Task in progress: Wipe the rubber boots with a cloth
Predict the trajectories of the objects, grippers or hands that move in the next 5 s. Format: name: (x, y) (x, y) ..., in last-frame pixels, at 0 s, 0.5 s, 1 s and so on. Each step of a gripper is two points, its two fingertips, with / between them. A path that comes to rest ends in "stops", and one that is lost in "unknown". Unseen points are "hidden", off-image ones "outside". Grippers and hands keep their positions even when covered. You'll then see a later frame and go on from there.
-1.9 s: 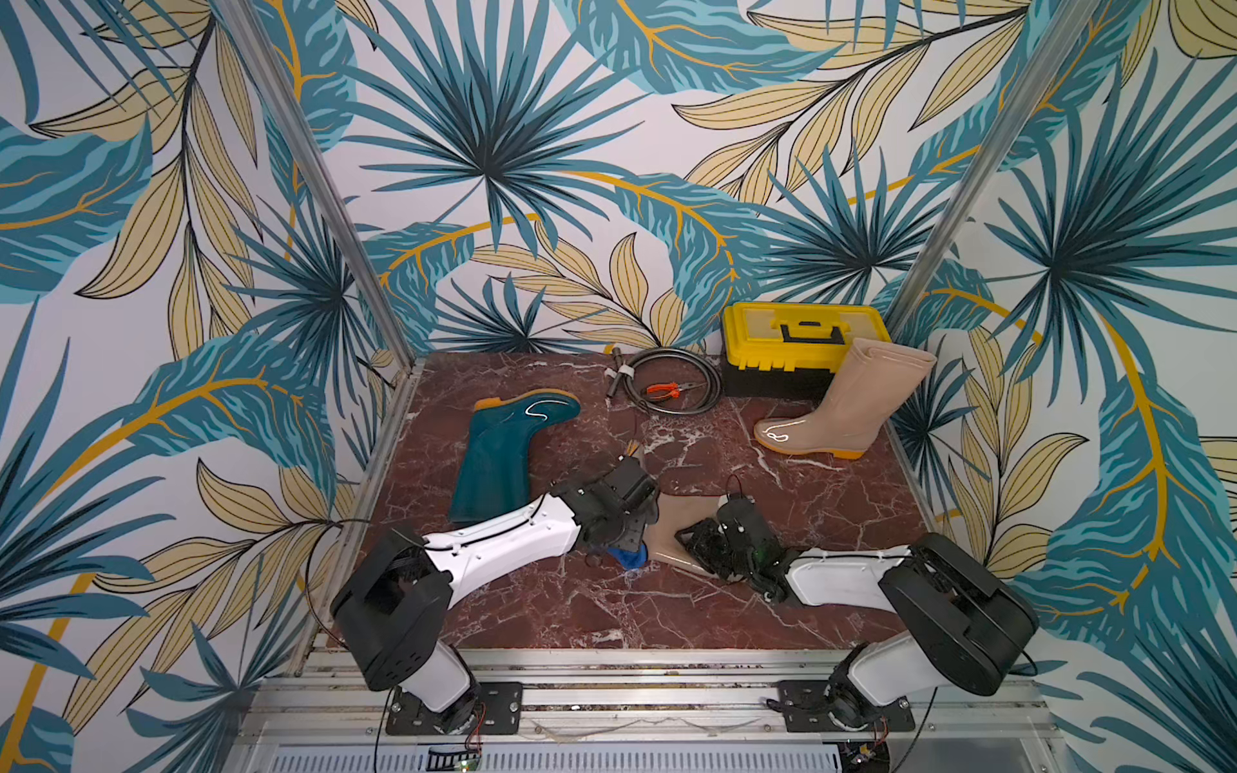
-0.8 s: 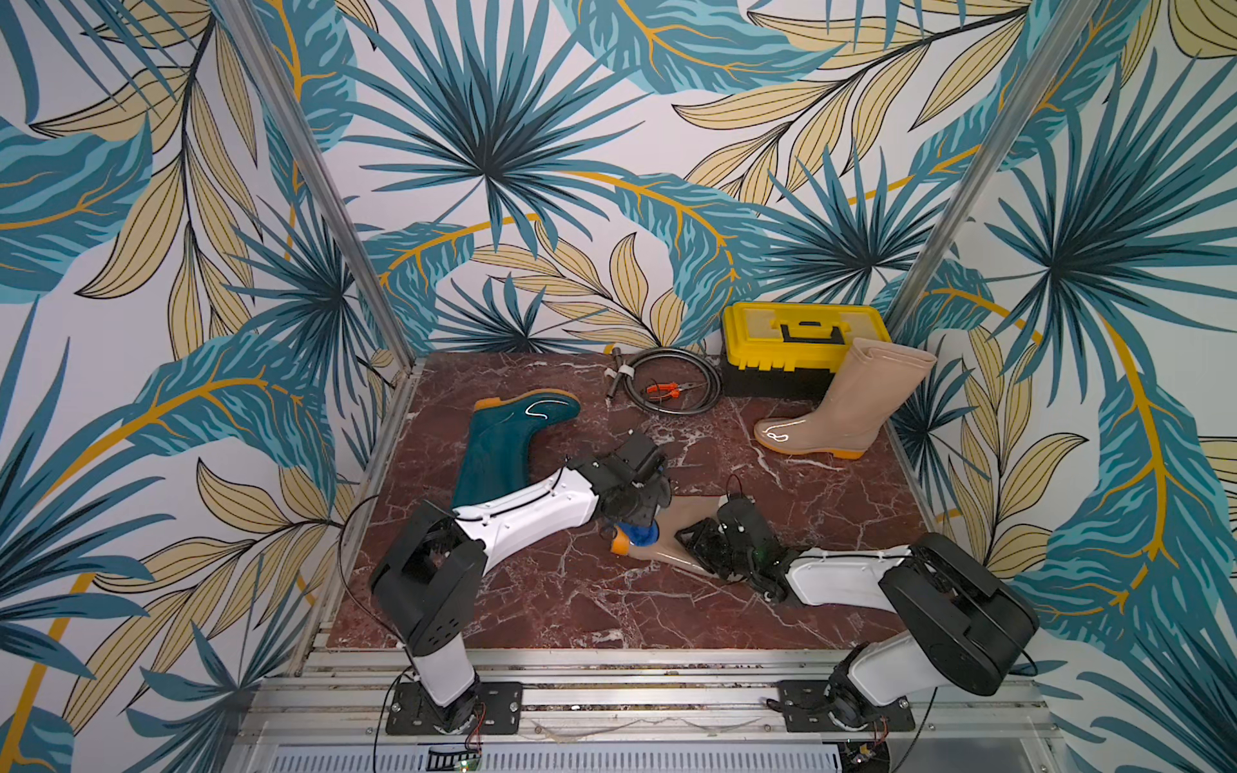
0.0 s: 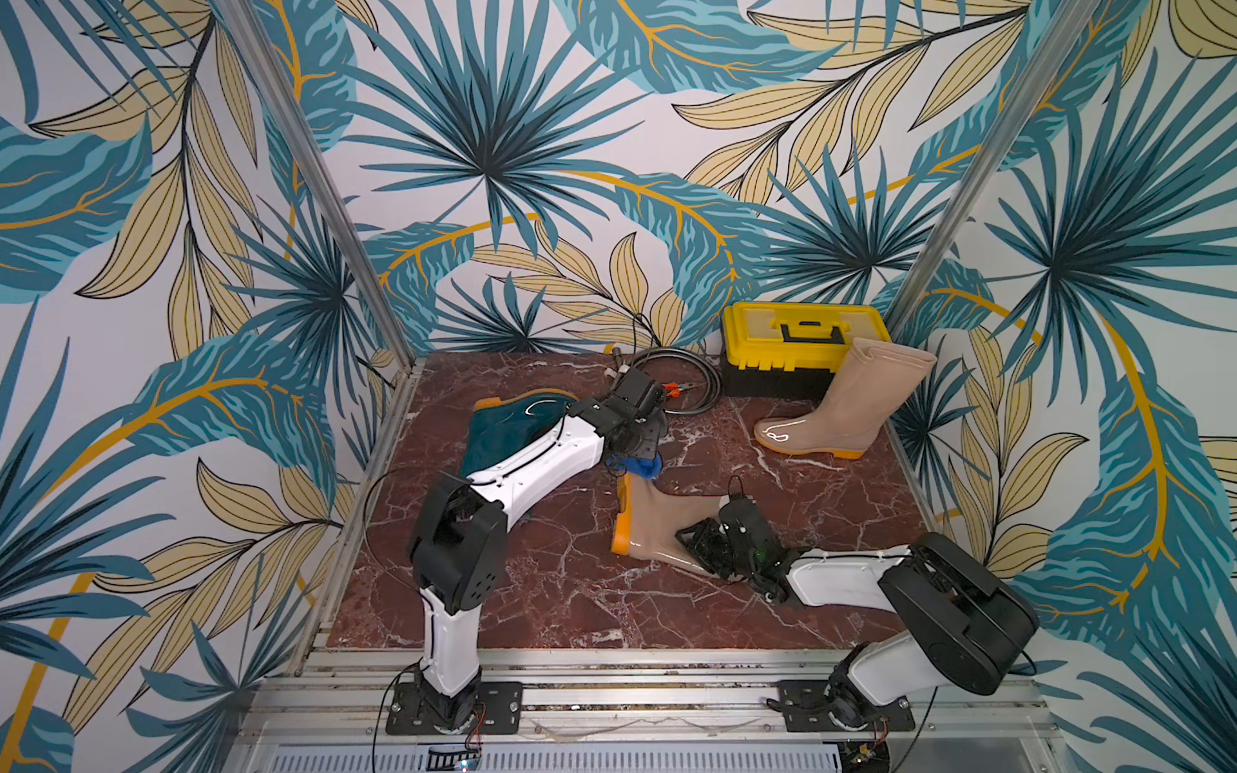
beige rubber boot: (678, 522) (678, 522) (678, 522) (678, 522) (678, 522) (678, 522) (678, 522) (680, 521) (700, 503) (721, 485) (768, 461)
blue cloth: (638, 462) (615, 527) (600, 559) (602, 527) (594, 517) (571, 542) (558, 555) (561, 554) (565, 550) stops
robot's left gripper: (639, 442)/(643, 442) (631, 520)/(635, 521) (622, 523)/(626, 524) (646, 519)/(650, 520) (597, 488)/(601, 488) (567, 528)/(571, 528) (545, 532)/(573, 534) (551, 513)/(581, 515) (572, 510)/(601, 512) (613, 484)/(639, 488) (698, 502)/(715, 508)
robot's right gripper: (677, 535)/(685, 544) (677, 535)/(685, 544) (678, 535)/(686, 543) (685, 536)/(693, 545) (691, 539)/(700, 548) (749, 563)/(770, 579) (746, 575)/(773, 593) (729, 560)/(754, 578) (742, 532)/(742, 532) (808, 462)/(809, 462) (847, 402)/(848, 402)

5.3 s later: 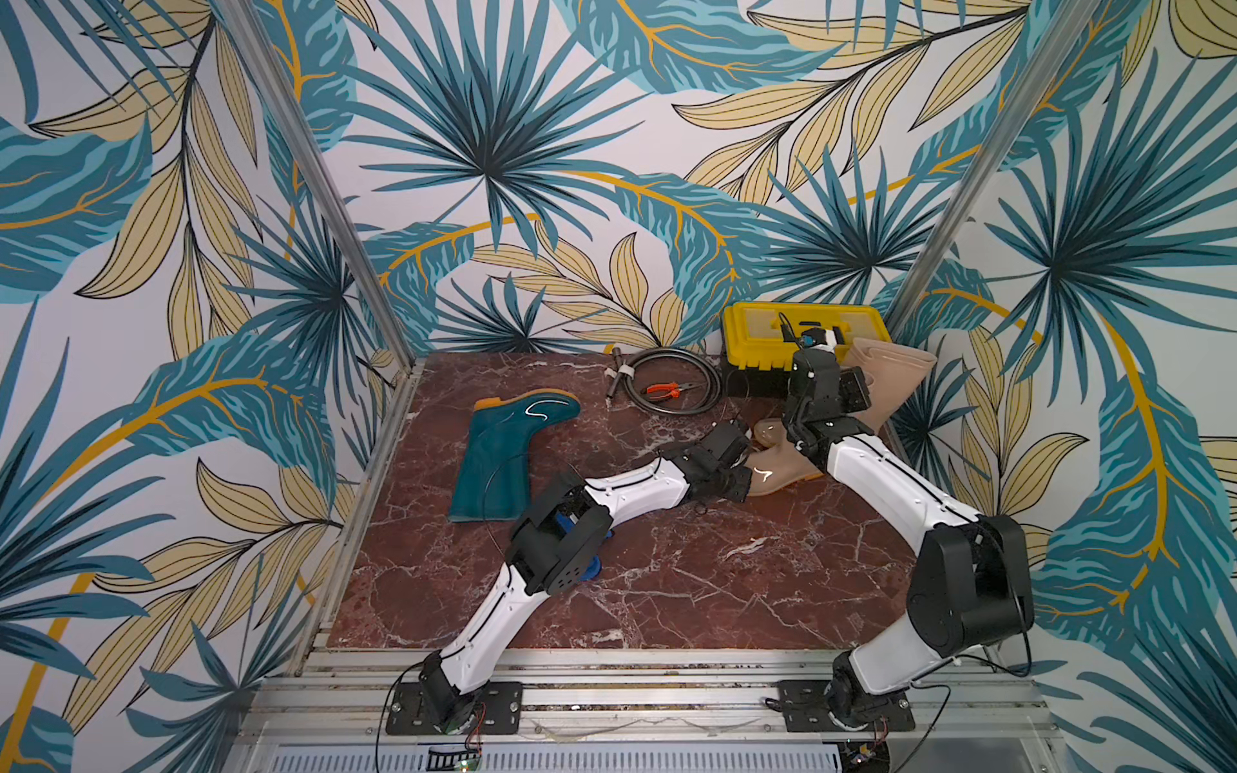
beige rubber boot: (800, 446) (818, 441) stops
teal rubber boot: (504, 450) (504, 450) (504, 450) (504, 450) (504, 450) (504, 450) (504, 449) (504, 446) (571, 431) (626, 463) (680, 520)
robot's left gripper: (735, 479)/(750, 484) (743, 461)/(762, 467) (722, 446)/(744, 453) (565, 413)/(601, 411) (482, 477)/(519, 466) (445, 485)/(480, 466) (449, 489)/(483, 470) (447, 485)/(481, 467) (460, 474)/(493, 457) (474, 469)/(504, 455) (521, 468)/(551, 462)
robot's right gripper: (863, 376)/(863, 376) (868, 374)/(890, 372) (848, 374)/(897, 374) (781, 387)/(824, 390) (732, 404)/(774, 404) (575, 448)/(607, 452) (505, 476)/(531, 483) (516, 473)/(517, 473) (568, 398)/(569, 398) (612, 452)/(613, 452) (729, 539)/(730, 539)

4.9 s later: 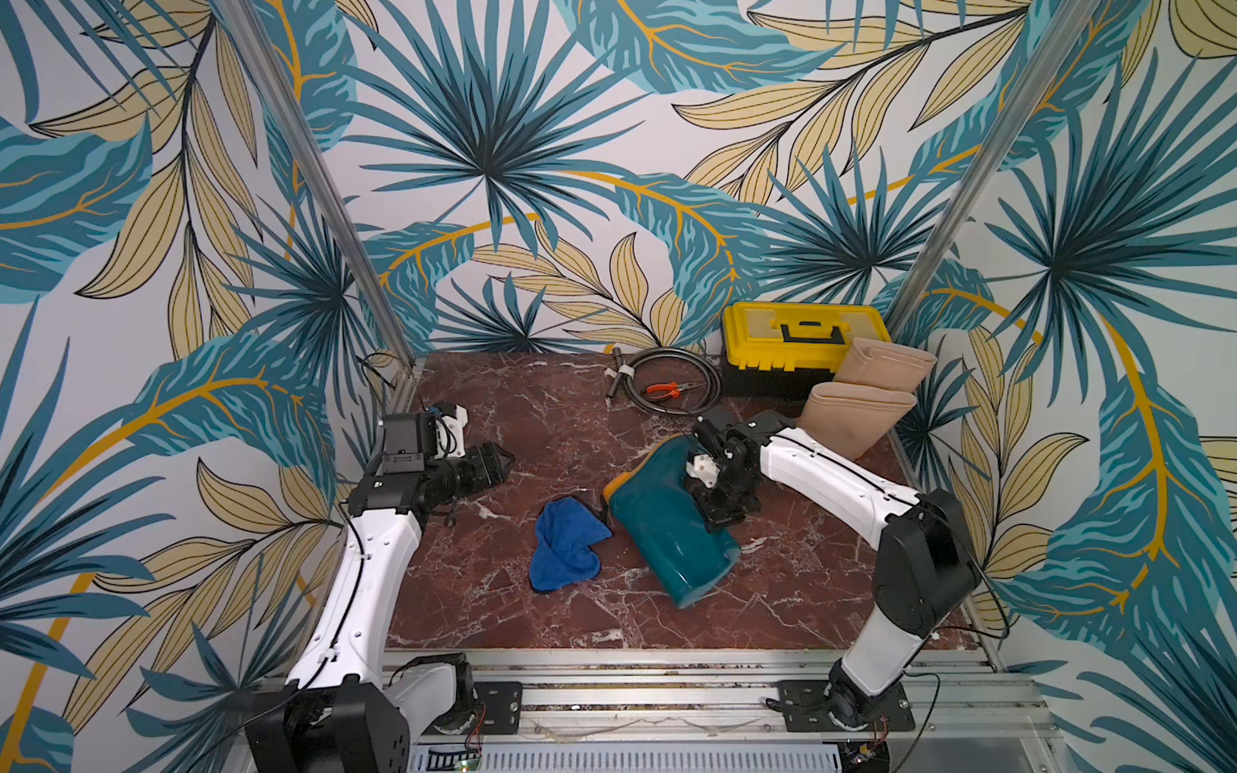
teal rubber boot: (673, 518) (702, 526) (707, 522) (684, 518) (680, 520) (680, 520) (680, 520) (680, 520) (680, 521) (672, 520) (664, 526)
blue cloth: (568, 545) (568, 545) (568, 545) (568, 545) (569, 548) (570, 554) (576, 553) (652, 496) (667, 501) (695, 508) (654, 505)
robot's left gripper: (486, 471)/(515, 459) (613, 472)/(642, 478) (653, 485)/(673, 488) (608, 507)/(635, 507) (511, 500)/(546, 490) (459, 524)/(495, 504) (463, 525)/(499, 506) (558, 513)/(592, 506) (620, 536)/(651, 532) (623, 541)/(640, 539) (603, 548)/(615, 546)
robot's right gripper: (706, 530)/(707, 530) (749, 538)/(750, 538) (751, 516)/(752, 516) (707, 494)/(724, 487) (650, 475)/(691, 460) (545, 547)/(583, 518) (574, 542)/(577, 540) (650, 452)/(655, 451) (653, 501)/(658, 501) (715, 501)/(720, 502) (616, 496)/(621, 496)

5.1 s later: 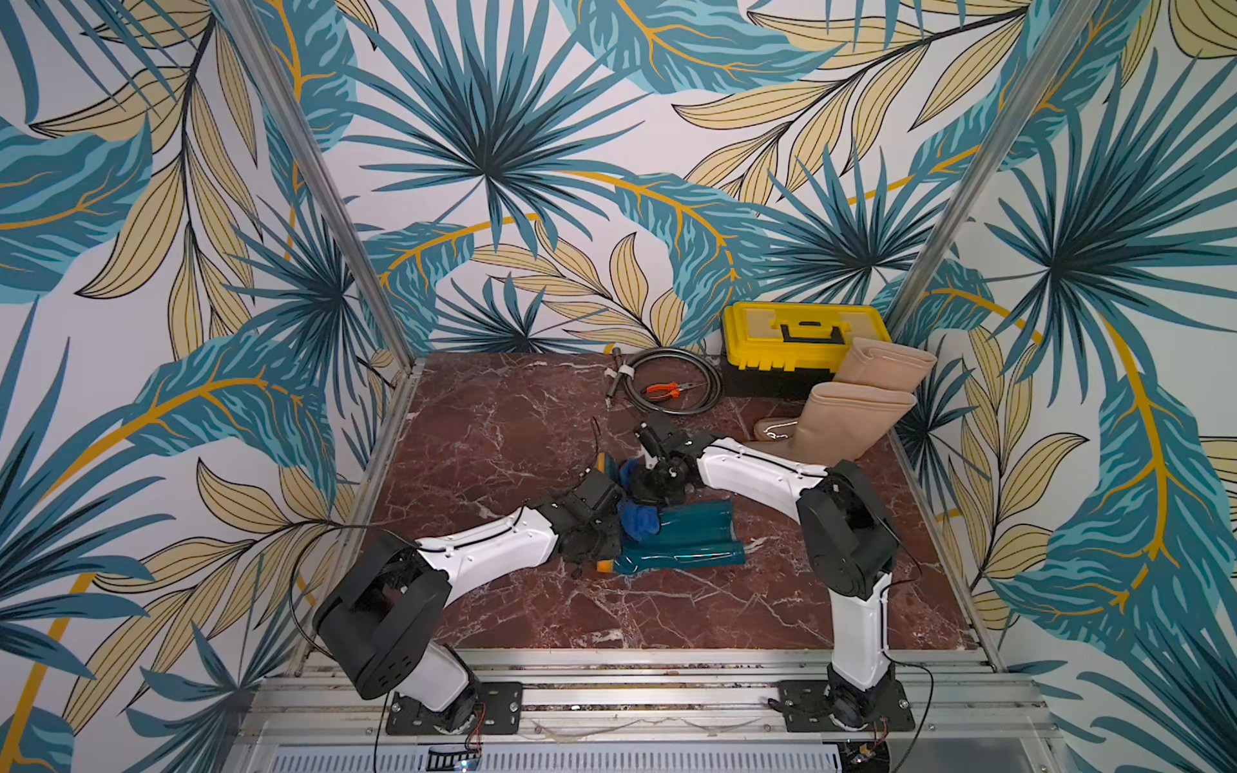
blue cloth: (636, 504) (681, 502) (669, 509) (701, 503) (692, 499) (647, 502) (707, 516) (697, 519) (694, 514) (656, 521) (713, 531)
robot's left gripper: (603, 548)/(615, 546) (609, 542)/(621, 539) (607, 541)/(618, 537) (603, 538)/(615, 534) (605, 537)/(616, 533) (603, 526)/(631, 518) stops
robot's right gripper: (639, 497)/(644, 497) (666, 495)/(671, 495) (685, 507)/(690, 507) (631, 487)/(636, 487) (712, 494)/(717, 495) (645, 491)/(650, 491) (709, 514)/(714, 516) (629, 507)/(633, 507) (710, 512)/(715, 514) (644, 512)/(649, 512) (702, 522)/(707, 523)

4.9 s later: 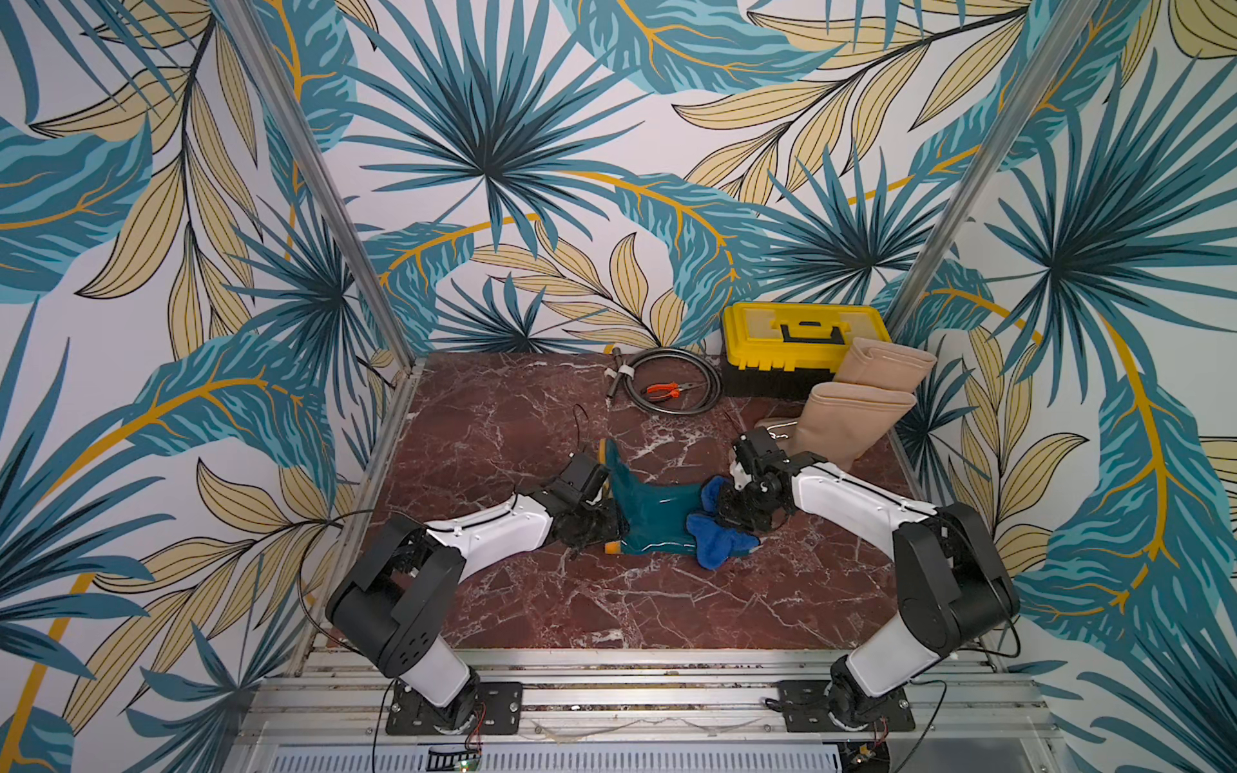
teal rubber boot: (667, 510) (667, 512) (667, 515) (667, 516) (668, 517) (669, 518) (670, 521) (672, 525) (674, 527) stops
blue cloth: (719, 528) (688, 545) (657, 563) (640, 567) (647, 550) (695, 545) (648, 475) (639, 485) (636, 468) (640, 496) (640, 531)
robot's left gripper: (609, 534)/(629, 529) (610, 533)/(627, 529) (613, 532)/(625, 529) (610, 535)/(623, 532) (611, 536)/(623, 533) (611, 537)/(623, 534) (611, 537)/(623, 536) (614, 537)/(627, 536) (612, 538)/(633, 536) (601, 532)/(625, 530) (584, 534)/(609, 531)
robot's right gripper: (714, 520)/(719, 522) (640, 549)/(645, 549) (705, 552)/(709, 554) (665, 562)/(670, 563) (715, 544)/(720, 545) (690, 537)/(695, 538) (647, 466)/(651, 468) (639, 471)/(643, 473) (632, 461)/(636, 462) (630, 480)/(635, 481) (639, 528)/(644, 529)

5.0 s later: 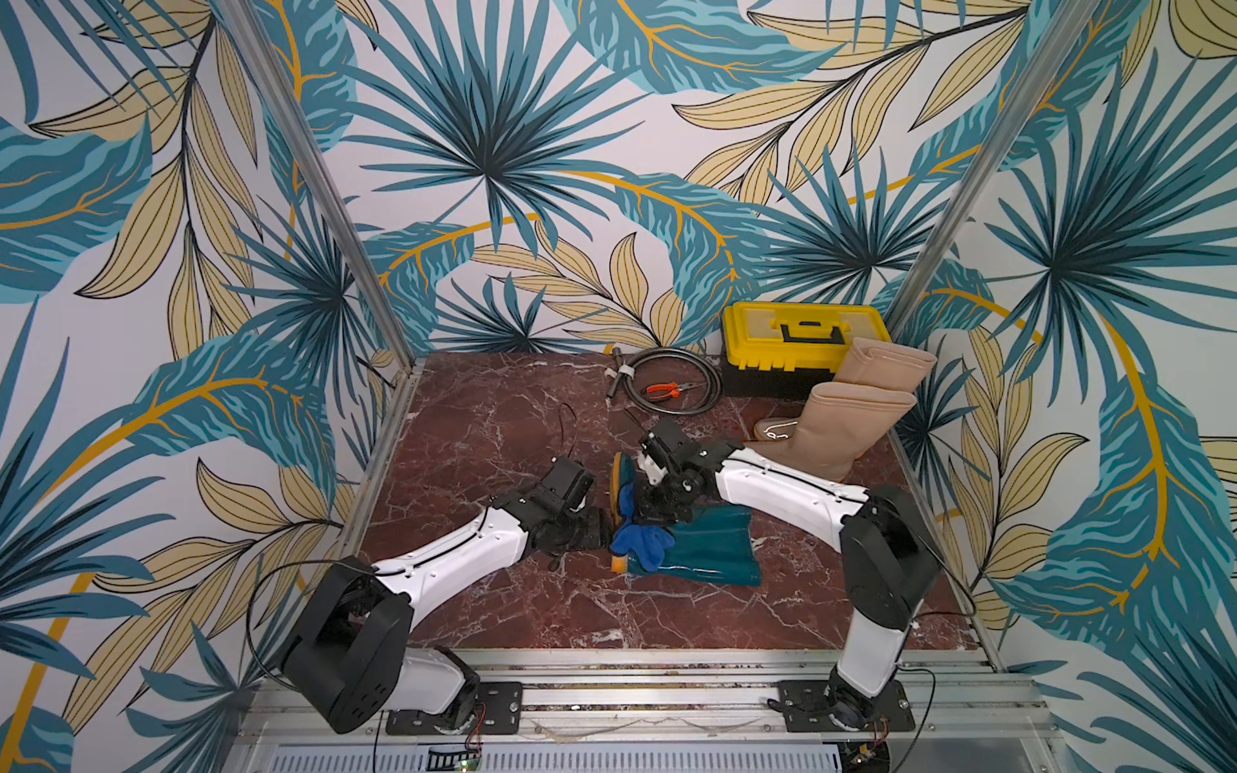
teal rubber boot: (678, 533) (678, 533) (678, 533) (678, 535) (673, 553) (672, 553) (669, 553) (647, 529) (724, 445) (674, 517) (642, 549)
blue cloth: (640, 533) (640, 549) (639, 558) (625, 469) (646, 560) (718, 506) (797, 525) (811, 528) (808, 531) (799, 538) (754, 580)
robot's left gripper: (584, 536)/(609, 533) (586, 536)/(611, 532) (585, 535)/(609, 532) (588, 535)/(611, 531) (585, 531)/(609, 528) (674, 541)/(699, 559) (729, 557)/(745, 588) (720, 527)/(721, 528) (760, 386)/(761, 387) (595, 496)/(595, 496) (563, 533)/(583, 526)
robot's right gripper: (634, 519)/(639, 519) (621, 454)/(625, 455) (636, 551)/(641, 551) (623, 449)/(628, 450) (640, 557)/(645, 557) (738, 481)/(743, 483) (807, 513)/(812, 516) (811, 514)/(816, 517) (808, 518)/(813, 522) (805, 516)/(810, 519) (734, 555)/(739, 557)

